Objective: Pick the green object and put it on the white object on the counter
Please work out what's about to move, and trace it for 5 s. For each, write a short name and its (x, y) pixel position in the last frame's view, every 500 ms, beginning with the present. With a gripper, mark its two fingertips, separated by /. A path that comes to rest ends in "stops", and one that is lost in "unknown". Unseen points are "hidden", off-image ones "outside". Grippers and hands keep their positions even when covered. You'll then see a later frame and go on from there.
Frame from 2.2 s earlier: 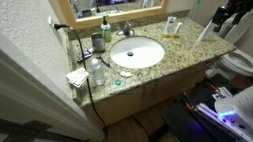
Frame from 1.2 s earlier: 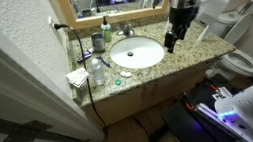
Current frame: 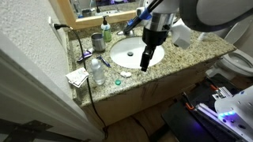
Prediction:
gripper: (149, 56)/(144, 69) (133, 66)/(129, 80) (130, 66)/(127, 80) (122, 71)/(119, 84) (122, 71)/(119, 85) (117, 75)/(115, 88) (115, 76)/(113, 89) (117, 76)/(114, 89) (117, 76)/(114, 89) (117, 77)/(114, 89) (120, 78)/(117, 91)

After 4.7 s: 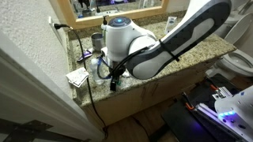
green lens case cap: (118, 82) (118, 82) (118, 82) (118, 82) hidden hidden hidden (122, 66) (122, 67) (123, 68) (123, 69)
gripper: (117, 77)/(114, 89) (122, 78)/(119, 91) (121, 77)/(118, 90) (119, 78)/(117, 88) (118, 80)/(117, 84) (117, 79)/(116, 83) (120, 66)/(118, 71) (122, 63)/(120, 67) (122, 65)/(120, 69) (124, 67)/(122, 71) (124, 67)/(122, 71)

